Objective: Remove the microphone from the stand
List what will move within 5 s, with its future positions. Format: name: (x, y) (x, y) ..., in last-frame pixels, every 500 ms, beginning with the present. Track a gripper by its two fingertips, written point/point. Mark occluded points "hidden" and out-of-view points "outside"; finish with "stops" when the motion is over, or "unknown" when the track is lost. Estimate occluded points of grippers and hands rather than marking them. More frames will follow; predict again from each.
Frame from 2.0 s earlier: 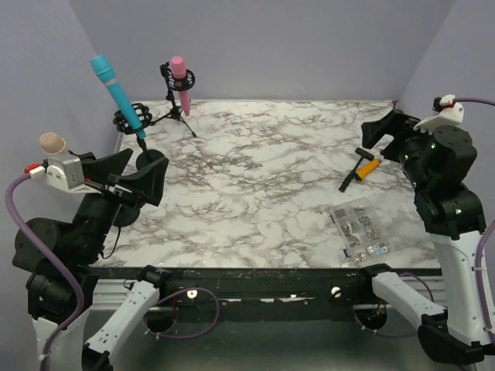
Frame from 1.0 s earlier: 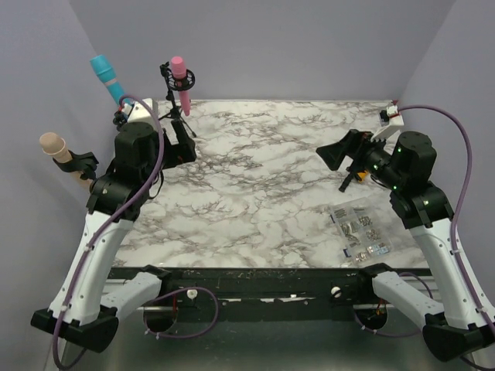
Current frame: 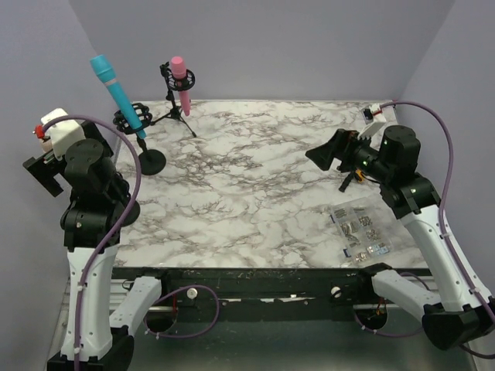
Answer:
beige microphone: (69, 162) (69, 162) (69, 162) (69, 162) (69, 162) hidden (142, 141) (103, 133) (111, 133) (129, 134) (142, 132)
black round-base stand with clip: (105, 193) (105, 193) (105, 193) (105, 193) (107, 192) (117, 185) (137, 174) (125, 168) (127, 166) (134, 165) (140, 165)
robot's left gripper: (43, 165)/(79, 141) (31, 166)/(60, 137) (41, 165)/(69, 140) (51, 155)/(74, 138) (59, 156)/(72, 147) (113, 161)/(115, 159) (184, 167)/(184, 167) (237, 146)/(237, 146) (95, 174)/(128, 154) (79, 147)/(111, 126) (94, 124)/(128, 112)
robot's right gripper: (308, 152)/(328, 151) (298, 156)/(318, 156) (275, 177)/(294, 177) (272, 175)/(293, 176) (276, 174)/(297, 177) (266, 171)/(285, 172) (259, 170)/(277, 169) (279, 168)/(301, 164) (273, 173)/(294, 170) (269, 172)/(290, 168) (269, 171)/(289, 166)

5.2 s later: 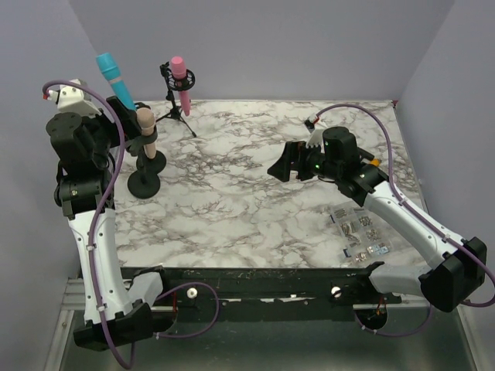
beige microphone: (147, 131) (133, 134) (118, 136) (108, 141) (112, 153) (173, 162) (223, 152) (226, 152) stops
black round-base stand with clip: (142, 165) (136, 166) (129, 166) (123, 171) (128, 187) (177, 197) (218, 184) stops
robot's left gripper: (100, 121)/(133, 111) (106, 120)/(139, 112) (92, 126)/(124, 115) (88, 128)/(106, 121) (93, 146)/(112, 141) (163, 146)/(180, 150) (219, 131)/(234, 139) (220, 128)/(245, 146) (184, 126)/(215, 142) (153, 123)/(190, 128) (156, 123)/(191, 128)
robot's right gripper: (269, 171)/(289, 167) (268, 172)/(289, 168) (268, 173)/(288, 169) (268, 173)/(288, 169) (268, 175)/(289, 172) (260, 189)/(280, 184) (259, 195)/(281, 190) (263, 189)/(286, 183) (229, 182)/(255, 170) (216, 149)/(248, 137) (213, 147)/(232, 139)

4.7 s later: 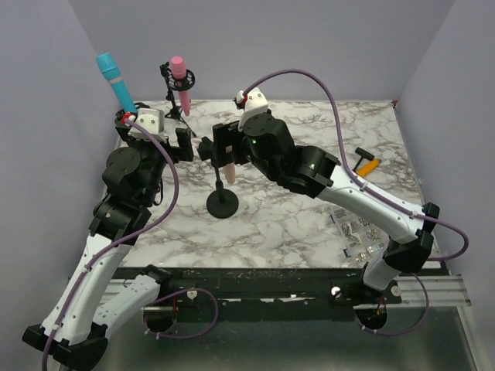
beige microphone: (225, 151) (229, 150) (248, 149) (253, 150) (256, 151) (257, 152) (257, 153) (259, 152) (259, 152) (271, 144) (293, 143)
black round-base stand with clip: (220, 183) (220, 184) (241, 187) (243, 188) (245, 189) (246, 189) (246, 189) (246, 189) (247, 189) (246, 187) (240, 183)
robot's left gripper: (153, 124)/(189, 128) (162, 124)/(197, 130) (199, 127)/(226, 141) (220, 134)/(239, 154) (231, 143)/(243, 165) (237, 146)/(247, 167) (239, 148)/(248, 168) (238, 147)/(248, 168) (243, 152)/(248, 164) (243, 152)/(247, 158) (233, 148)/(240, 157)
robot's right gripper: (213, 146)/(244, 135) (220, 141)/(232, 136) (242, 143)/(252, 135) (247, 146)/(255, 136) (250, 148)/(258, 138) (251, 146)/(269, 129) (247, 141)/(266, 124) (247, 140)/(259, 129) (247, 140)/(259, 129) (251, 133)/(264, 123) (291, 124)/(308, 120)

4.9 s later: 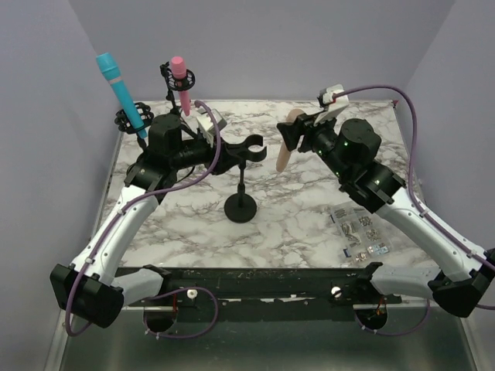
beige microphone: (289, 139) (310, 157) (308, 165) (310, 152) (306, 141) (303, 137) stops
black round-base stand with clip: (242, 184) (234, 178) (230, 178) stops
robot's left gripper: (236, 150)/(242, 158) (225, 143)/(235, 151) (220, 136)/(235, 149) (204, 128)/(224, 140) (193, 127)/(214, 138) (193, 127)/(214, 137) (192, 126)/(213, 136) (192, 127)/(213, 136) (192, 127)/(213, 136) (188, 126)/(212, 138) (176, 105)/(207, 116)
robot's right gripper: (280, 123)/(297, 117) (309, 135)/(327, 133) (298, 146)/(315, 145) (314, 137)/(326, 144) (315, 120)/(320, 132) (318, 131)/(321, 142) (318, 131)/(321, 143) (317, 126)/(321, 143) (316, 122)/(321, 142) (311, 133)/(321, 154) (279, 149)/(292, 165)

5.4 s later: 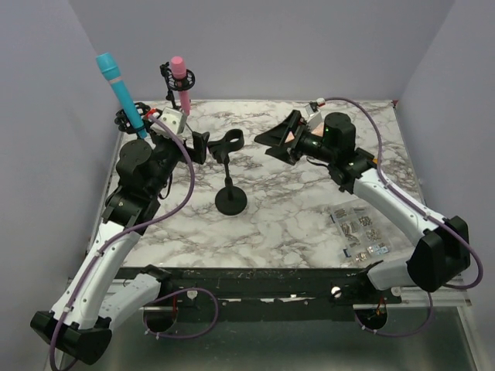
robot's left gripper: (179, 121)/(208, 132) (173, 120)/(203, 132) (170, 120)/(201, 132) (168, 120)/(200, 131) (168, 120)/(200, 131) (170, 120)/(201, 131) (174, 120)/(205, 132) (185, 124)/(214, 137) (202, 152)/(228, 162) (213, 190)/(236, 197) (209, 165)/(236, 173)
robot's right gripper: (255, 140)/(265, 152) (231, 143)/(242, 153) (222, 140)/(232, 150) (223, 142)/(229, 149) (225, 152)/(230, 158) (223, 162)/(233, 170) (226, 161)/(244, 166) (257, 168)/(278, 168) (286, 211)/(308, 210) stops

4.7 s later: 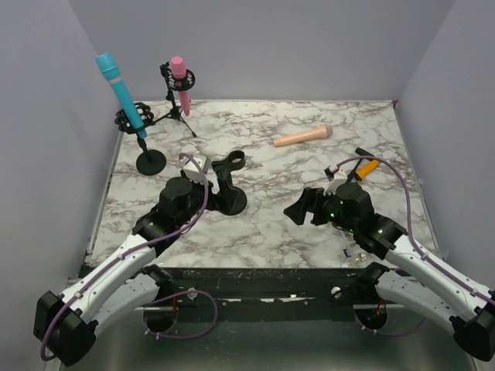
black round-base stand with clip: (230, 185) (230, 185) (230, 185) (203, 189) (146, 207) (120, 216) stops
blue microphone: (121, 93) (121, 93) (121, 93) (121, 93) (121, 93) (121, 93) (121, 93) (121, 93) (121, 93) (121, 91) (112, 73)
robot's left gripper: (214, 184)/(238, 191) (206, 152)/(233, 162) (226, 161)/(243, 173) (200, 169)/(214, 174) (117, 195)/(133, 189) (97, 206)/(117, 193) (89, 173)/(119, 153) (101, 116)/(129, 100) (107, 98)/(128, 87) (115, 93)/(125, 89) (111, 80)/(119, 77)

